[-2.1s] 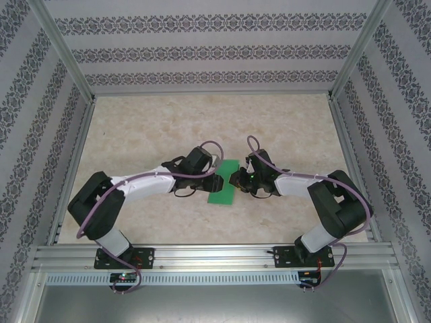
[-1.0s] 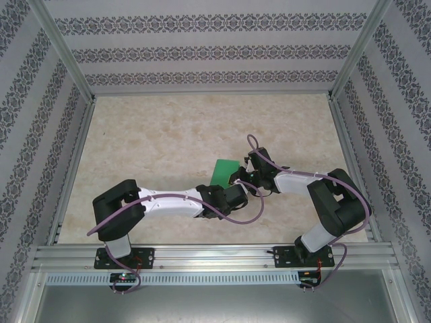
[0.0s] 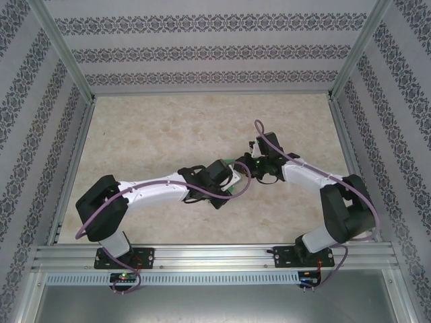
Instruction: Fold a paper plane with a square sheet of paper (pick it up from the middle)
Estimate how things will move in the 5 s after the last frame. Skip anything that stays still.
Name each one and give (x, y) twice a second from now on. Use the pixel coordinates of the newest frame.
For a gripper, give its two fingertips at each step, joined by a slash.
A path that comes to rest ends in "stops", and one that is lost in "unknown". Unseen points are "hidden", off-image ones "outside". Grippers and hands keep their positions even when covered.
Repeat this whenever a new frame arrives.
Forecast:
robot's left gripper: (225, 196)/(225, 197) (225, 196)/(225, 196) (222, 193)/(222, 193) (219, 188)/(219, 188) (217, 186)/(217, 187) stops
robot's right gripper: (233, 169)/(236, 170) (227, 171)/(229, 172) (227, 175)/(230, 176) (227, 175)/(230, 176) (227, 175)/(230, 176) (227, 175)/(229, 176) (226, 175)/(230, 176) (227, 169)/(231, 171) (232, 176)/(233, 177) (221, 183)/(222, 184) (223, 188)/(224, 189)

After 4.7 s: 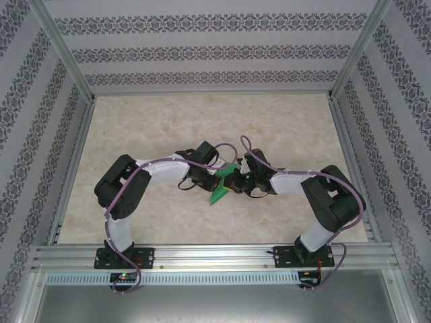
robot's right gripper: (222, 186)/(223, 186) (223, 189)/(224, 190) (228, 182)/(229, 183) (229, 184)/(231, 185) (232, 184)/(233, 184) (232, 178)/(233, 179) (222, 190)/(223, 191) (219, 192)/(220, 192) (220, 193)/(221, 194) (215, 198)/(216, 198) (216, 198)/(217, 199)

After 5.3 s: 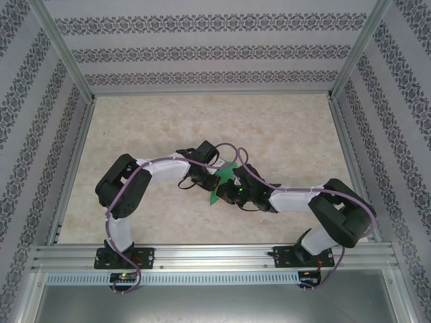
robot's right gripper: (215, 194)/(216, 195) (214, 197)/(215, 198) (209, 198)/(210, 199) (209, 199)/(210, 200) (206, 202)/(207, 202) (216, 189)/(217, 190) (218, 194)/(219, 194) (223, 188)/(224, 188) (224, 186)/(225, 186) (228, 181)/(229, 181) (232, 177)/(233, 178)

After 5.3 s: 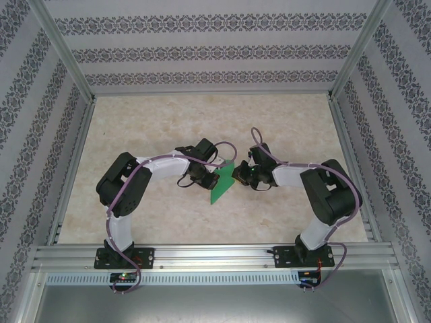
robot's left gripper: (212, 186)/(212, 186) (212, 186)/(212, 186) (212, 186)/(212, 186) (212, 186)/(212, 186) (212, 186)/(212, 186) (212, 186)/(212, 186) (211, 186)/(212, 186) (209, 172)/(213, 174) (213, 182)/(214, 182) (208, 185)/(209, 185) (206, 186)/(207, 187)
robot's right gripper: (232, 177)/(233, 178) (229, 178)/(231, 179) (230, 177)/(232, 178) (215, 198)/(216, 199) (209, 200)/(209, 200) (208, 201)/(208, 201) (214, 194)/(216, 196) (235, 179)/(241, 183) (228, 180)/(234, 185) stops

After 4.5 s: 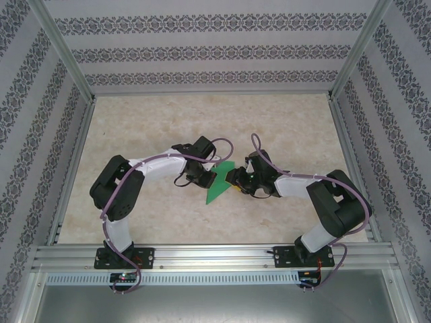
robot's left gripper: (208, 185)/(209, 185) (206, 186)/(207, 187) (206, 187)/(207, 187) (202, 185)/(206, 187) (206, 189)/(213, 192) (207, 193)/(216, 198) (207, 193)/(215, 197) (204, 192)/(213, 197) (207, 192)/(214, 196) (206, 193)/(212, 196) (208, 193)/(210, 194)
robot's right gripper: (225, 180)/(231, 185) (227, 181)/(232, 186) (222, 178)/(227, 183) (219, 179)/(222, 181) (220, 180)/(220, 181) (219, 181)/(220, 182) (219, 180)/(221, 181) (220, 174)/(221, 175) stops

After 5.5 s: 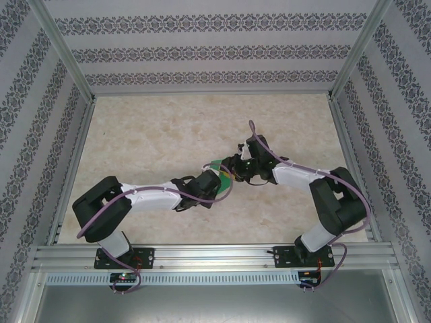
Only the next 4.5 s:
robot's right gripper: (219, 170)/(224, 174) (222, 165)/(226, 168) (210, 175)/(212, 176) (209, 175)/(211, 176) (210, 173)/(212, 174) stops

